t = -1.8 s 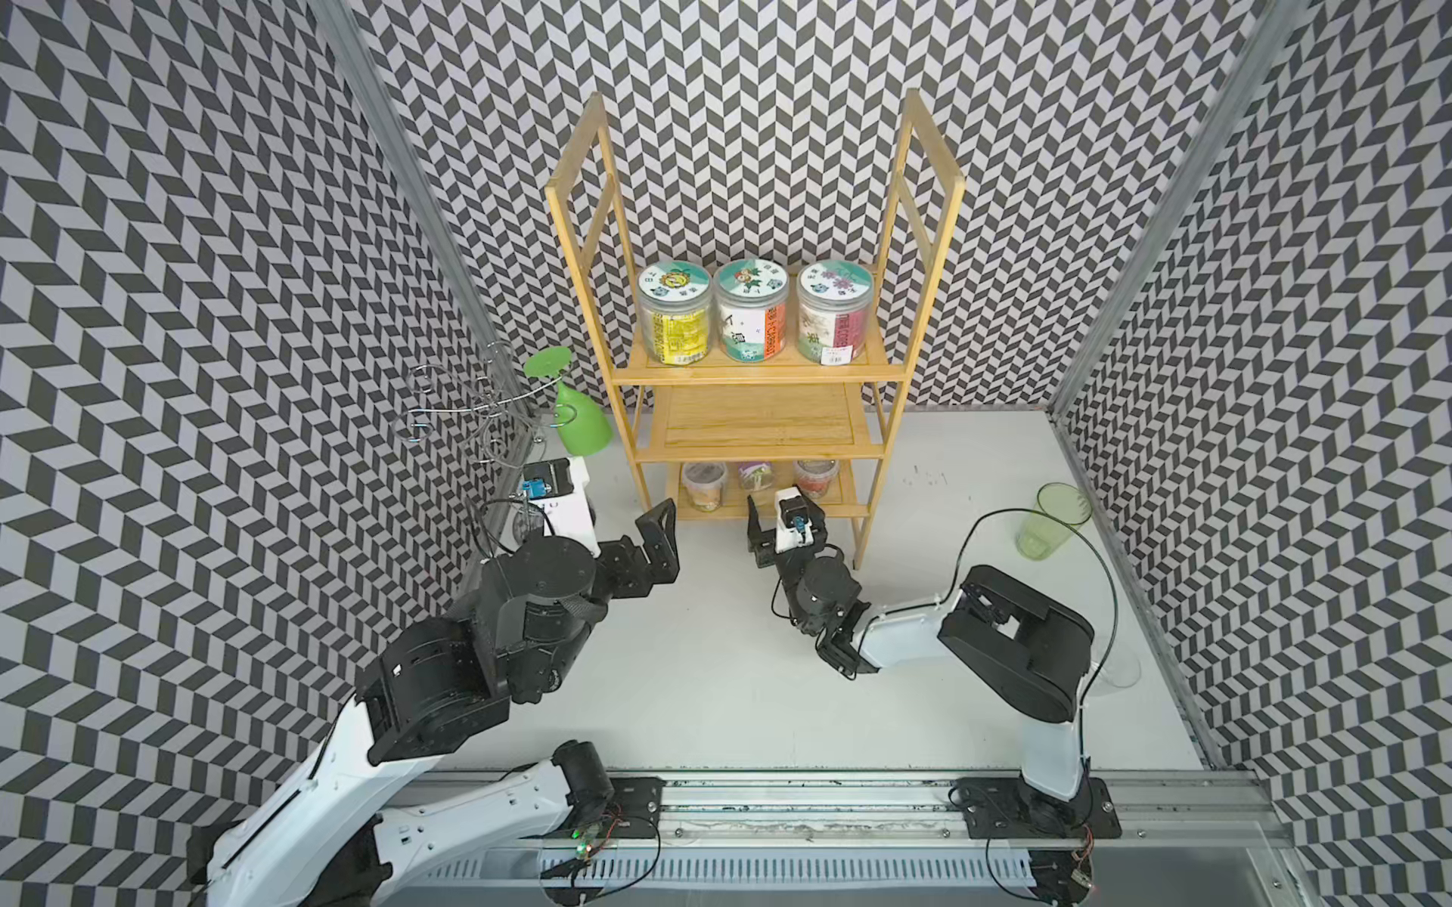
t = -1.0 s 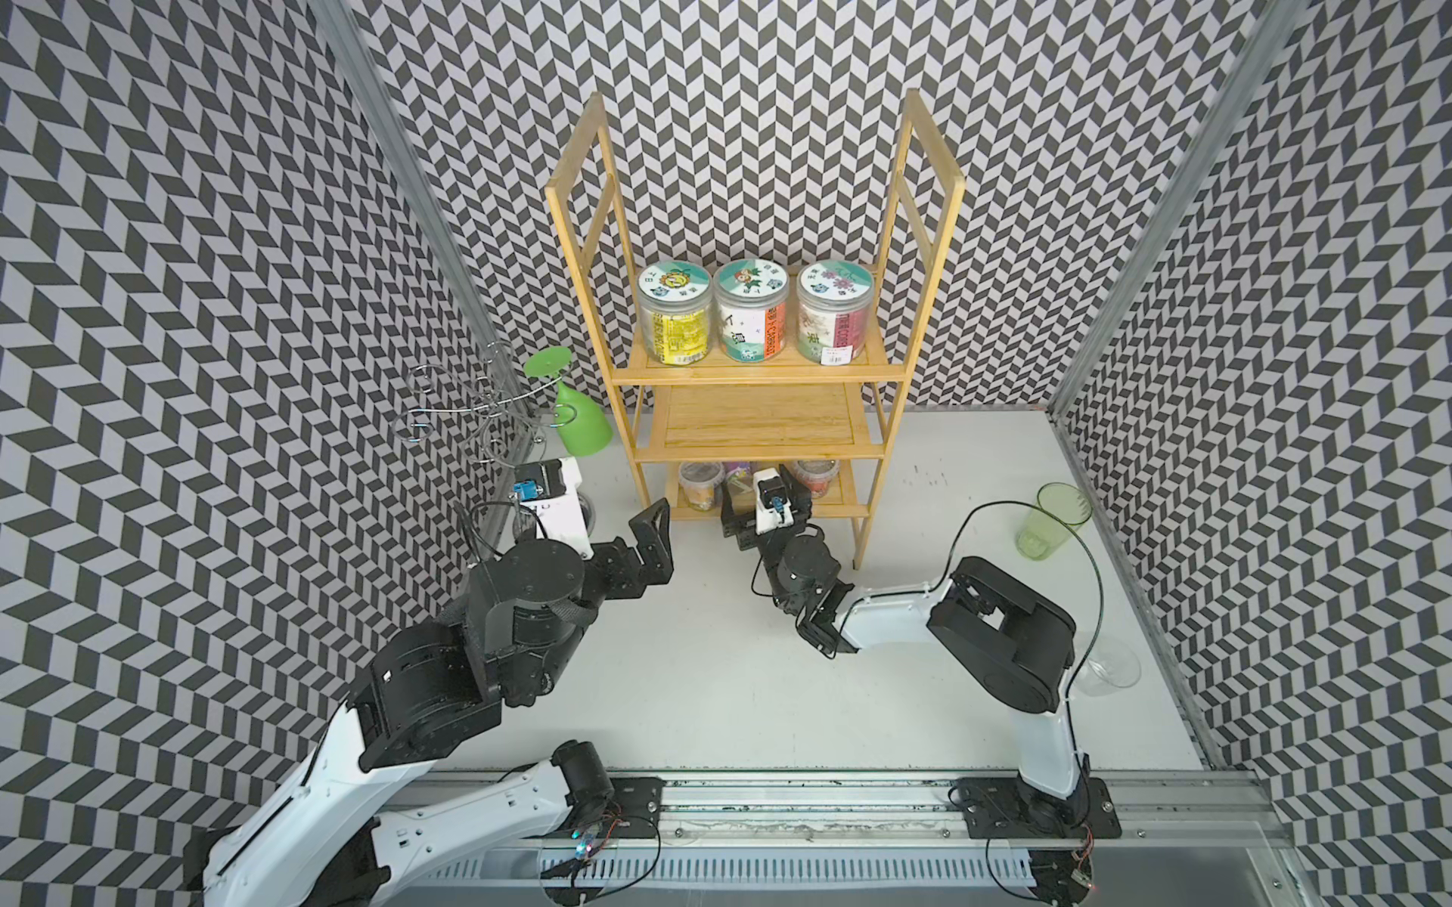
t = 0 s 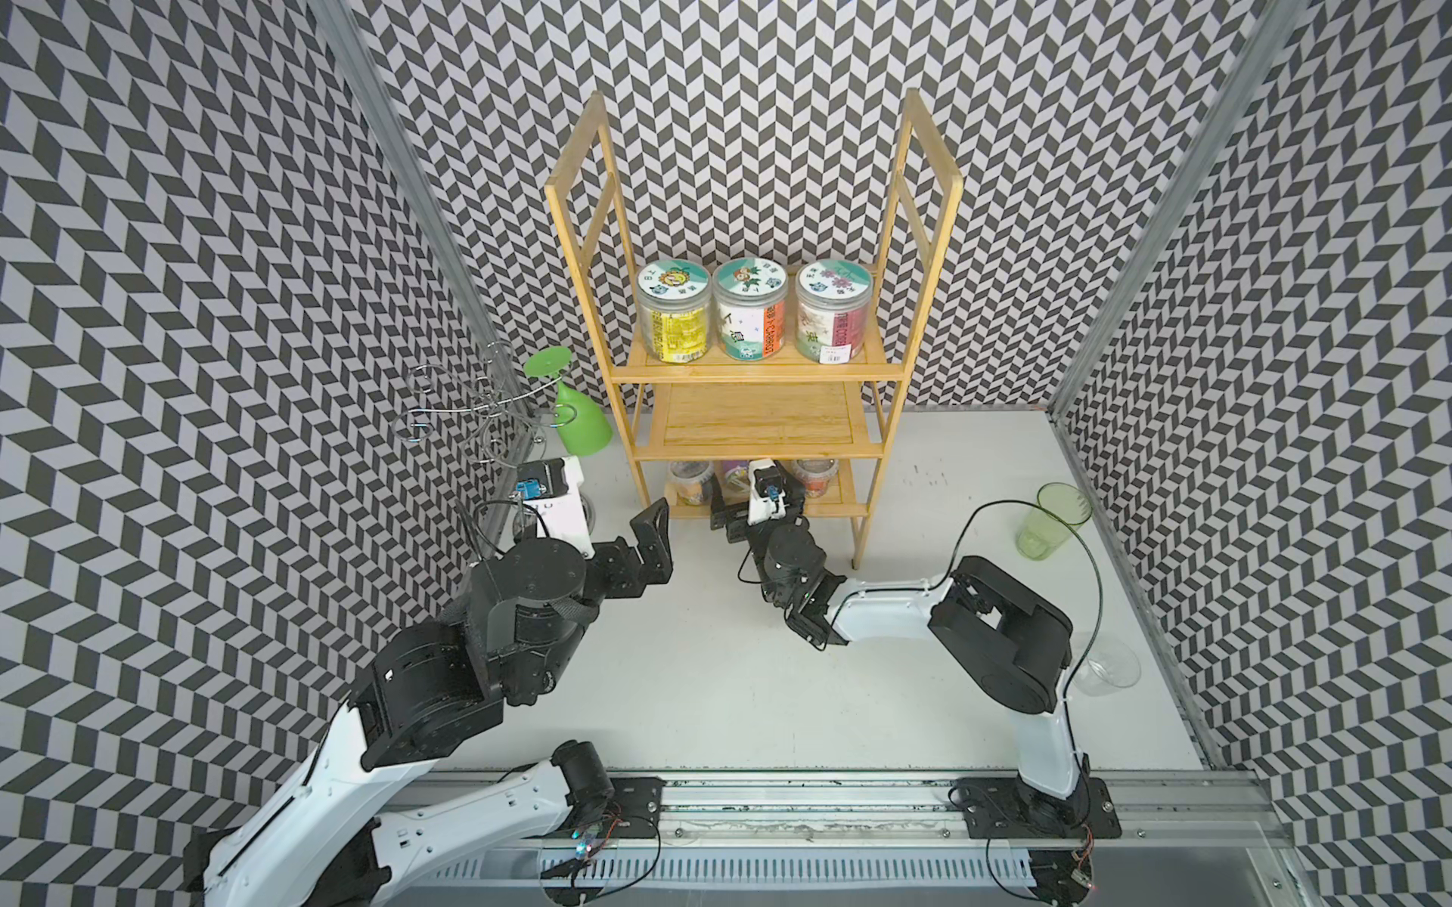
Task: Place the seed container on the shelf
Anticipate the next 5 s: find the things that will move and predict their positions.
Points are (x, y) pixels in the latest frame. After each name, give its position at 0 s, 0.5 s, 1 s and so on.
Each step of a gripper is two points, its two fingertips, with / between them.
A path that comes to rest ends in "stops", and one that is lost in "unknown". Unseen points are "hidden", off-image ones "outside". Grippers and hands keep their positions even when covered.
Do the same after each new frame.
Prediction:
robot's right gripper: (716, 474)/(775, 463) (723, 477)/(778, 470) (727, 479)/(779, 473) (738, 478)/(772, 475) (752, 494)/(779, 491) (740, 504)/(792, 491) (750, 506)/(799, 479) (745, 517)/(789, 483) (743, 480)/(792, 451) (726, 463)/(775, 438) (731, 464)/(771, 443)

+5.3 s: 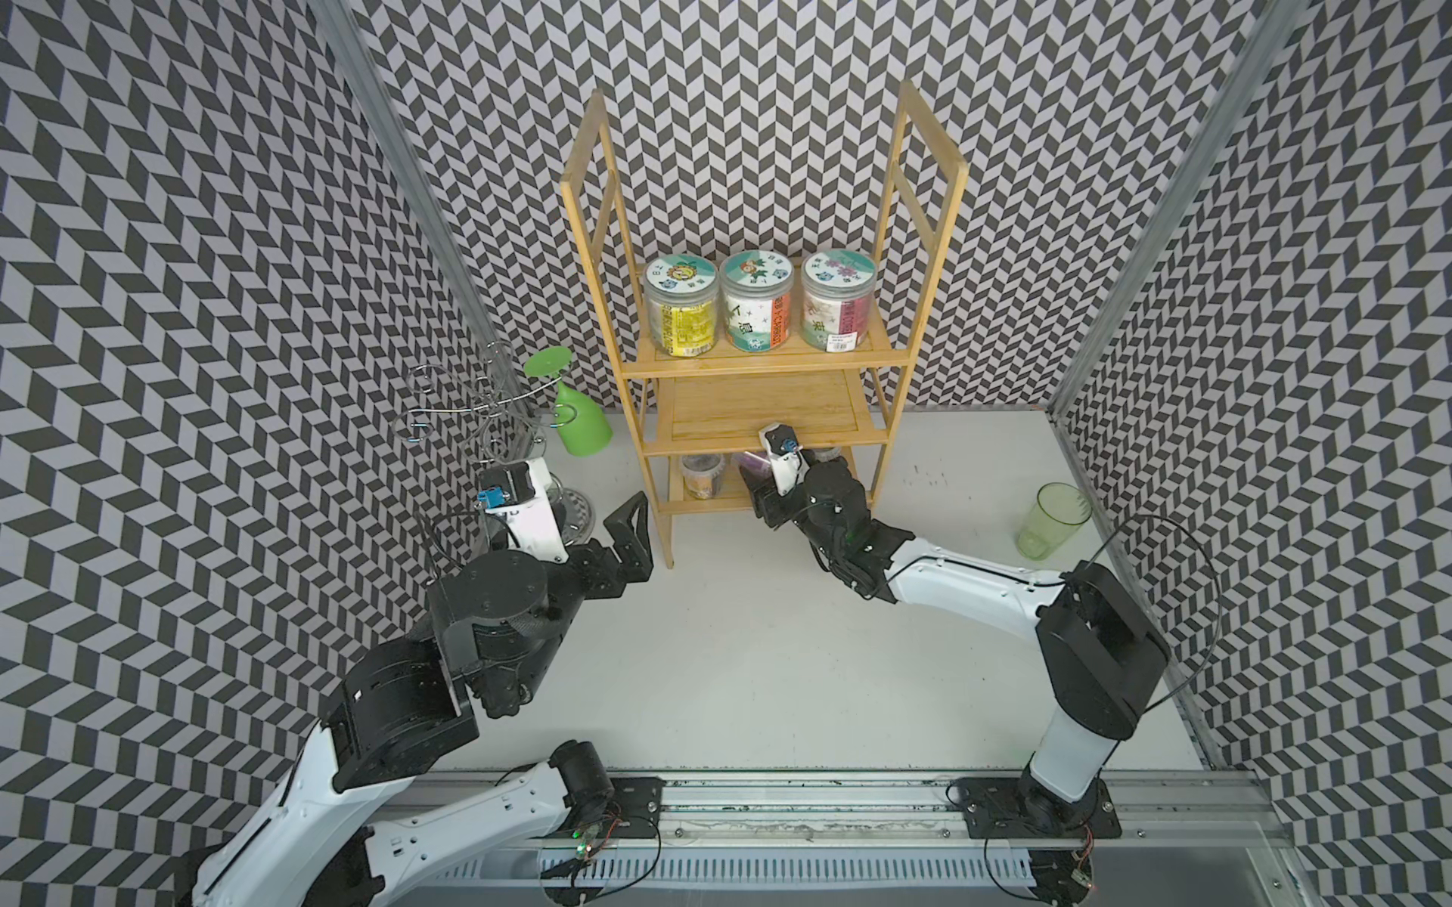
robot's right gripper: (743, 469)/(778, 450) (751, 531)/(782, 504) (761, 511)/(801, 483) (742, 497)/(782, 468) (726, 499)/(761, 466) (732, 501)/(772, 469) (723, 474)/(771, 444) (726, 467)/(770, 443) (742, 495)/(784, 470) (742, 498)/(784, 470) (721, 477)/(765, 449)

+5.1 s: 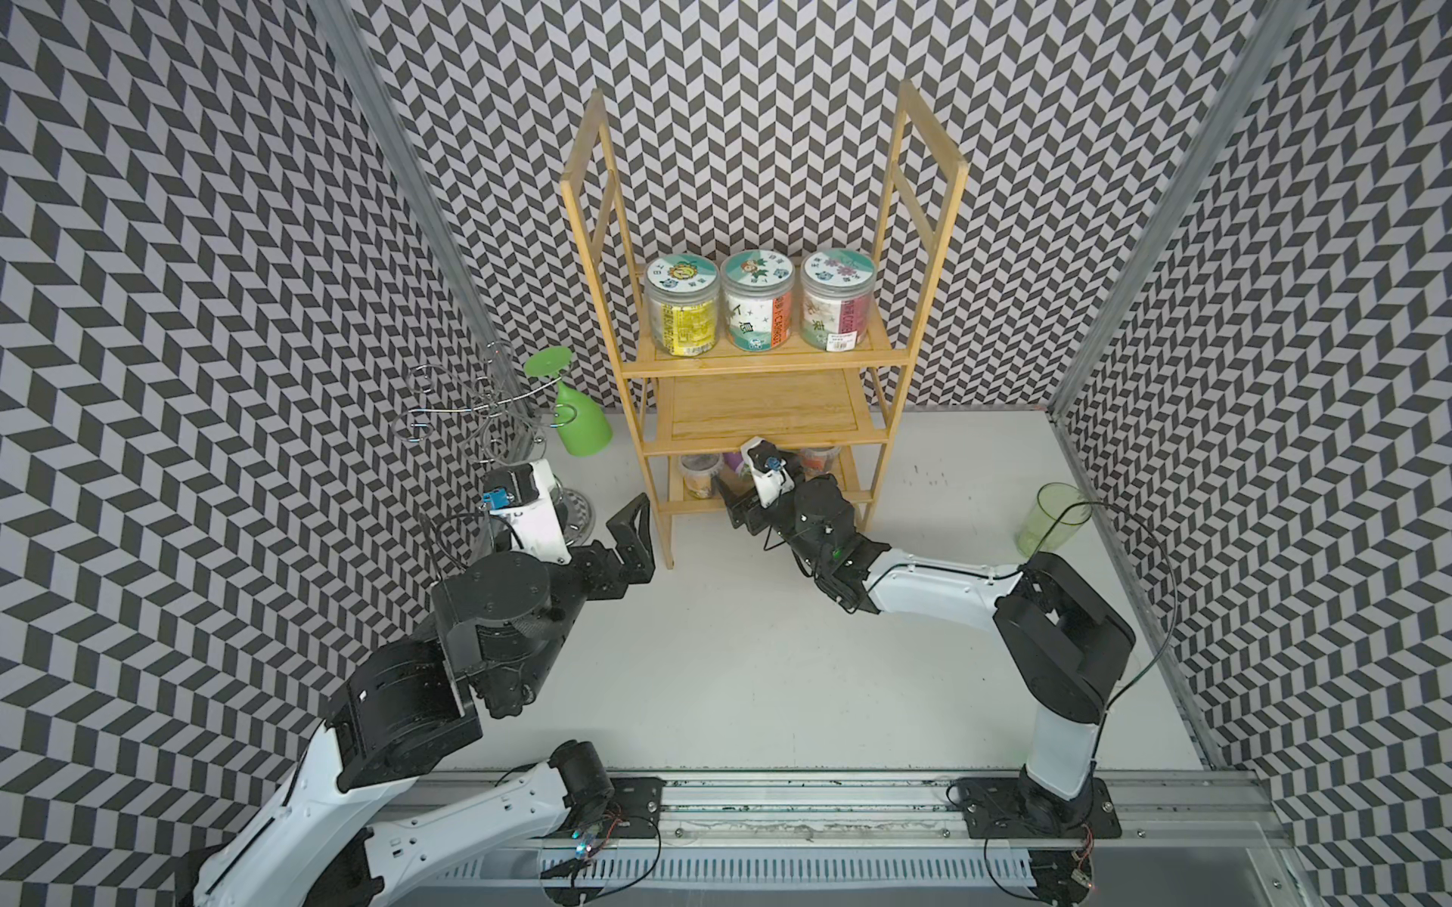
small seed container with purple label: (742, 463) (742, 461) (742, 459) (743, 458) (748, 458) (760, 463) (771, 467) (765, 465) (749, 463) stops
robot's right gripper: (718, 476)/(761, 448) (717, 475)/(757, 449) (724, 470)/(757, 450) (731, 466)/(758, 450) (738, 461)/(755, 451) (753, 492)/(793, 472) (754, 482)/(796, 464) (755, 476)/(790, 463) (739, 465)/(772, 453) (742, 477)/(779, 462) (762, 490)/(802, 470)

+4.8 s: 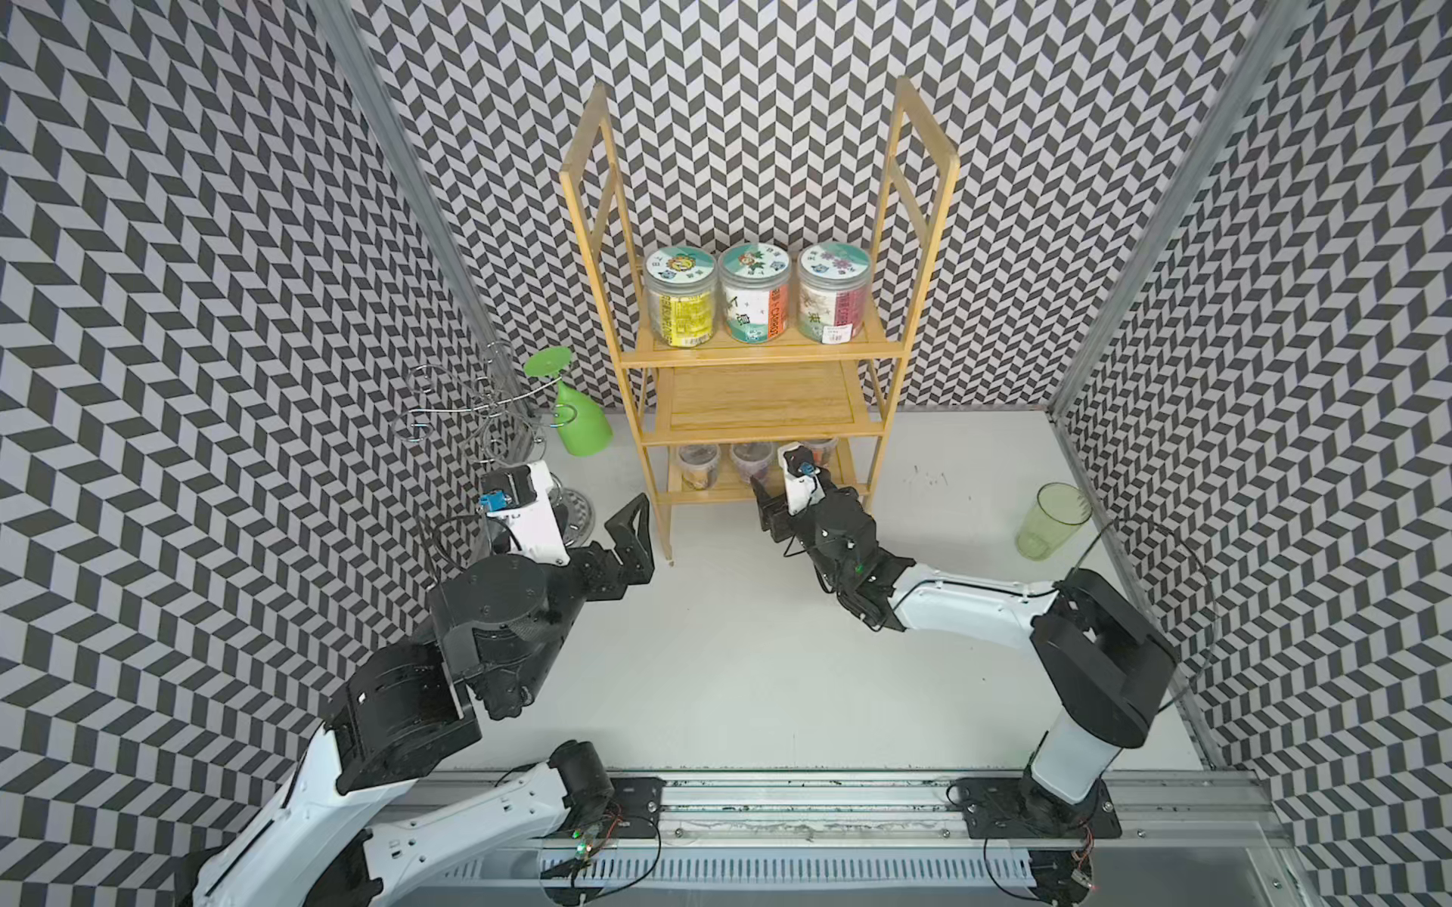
robot's left gripper: (570, 507)/(648, 499) (570, 502)/(649, 494) (563, 521)/(642, 505) (561, 530)/(635, 508) (558, 536)/(630, 513) (554, 537)/(626, 514) (553, 537)/(627, 514) (549, 534)/(626, 511) (511, 574)/(578, 537) (519, 569)/(578, 537) (526, 566)/(584, 540)
robot's right gripper: (751, 479)/(791, 462) (799, 540)/(838, 519) (863, 521)/(905, 514) (818, 507)/(851, 495) (753, 496)/(776, 486) (735, 474)/(758, 467) (743, 468)/(768, 462) (788, 492)/(820, 483) (921, 503)/(965, 503) (985, 508)/(1034, 518) (974, 514)/(1026, 524)

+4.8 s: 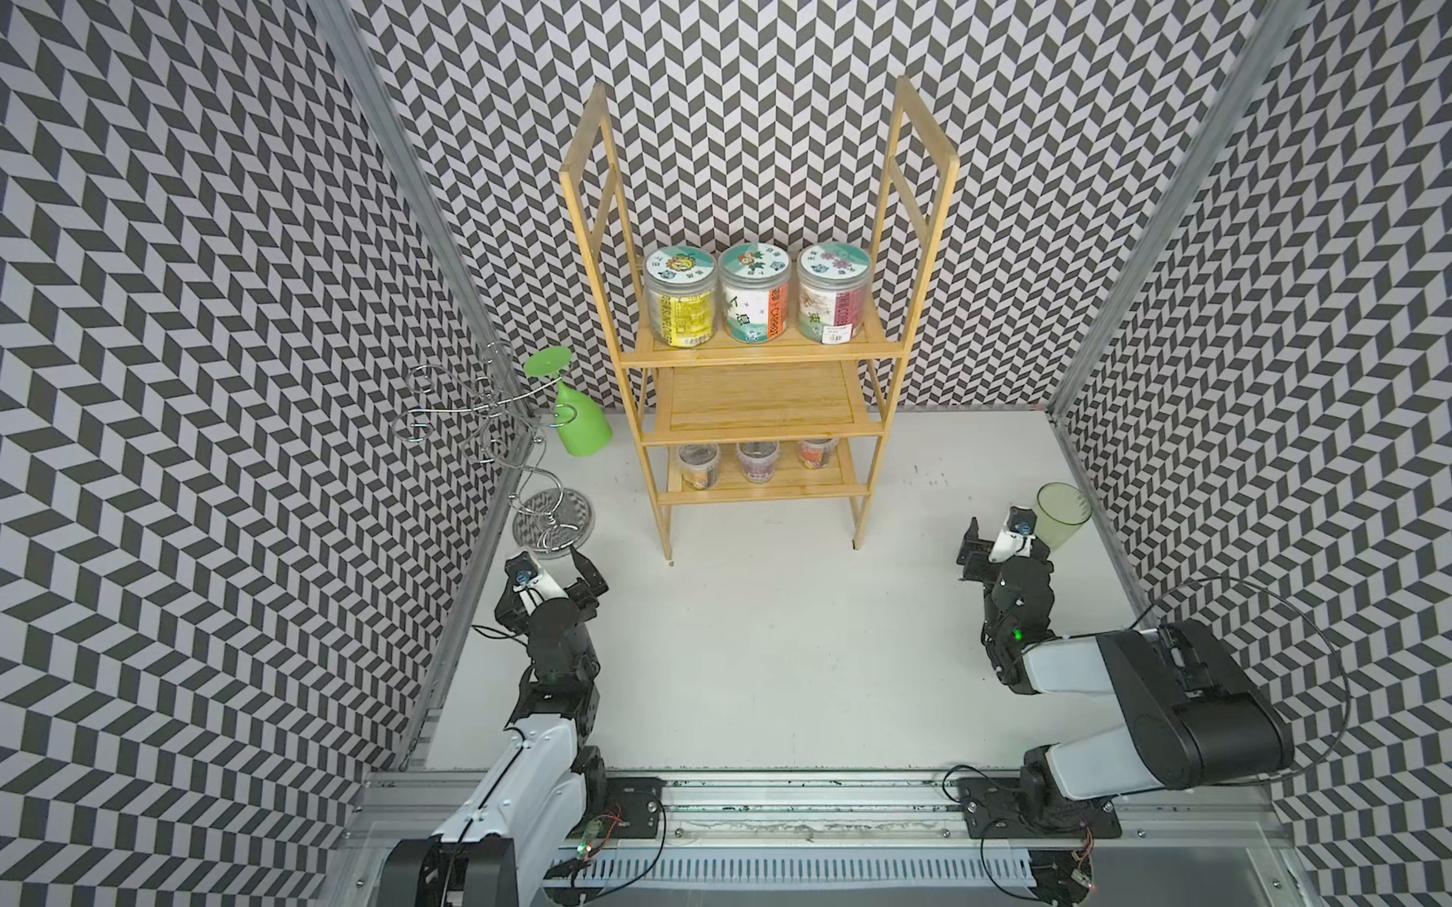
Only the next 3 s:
robot's left gripper: (515, 578)/(574, 548) (545, 556)/(602, 535) (566, 525)/(624, 515) stops

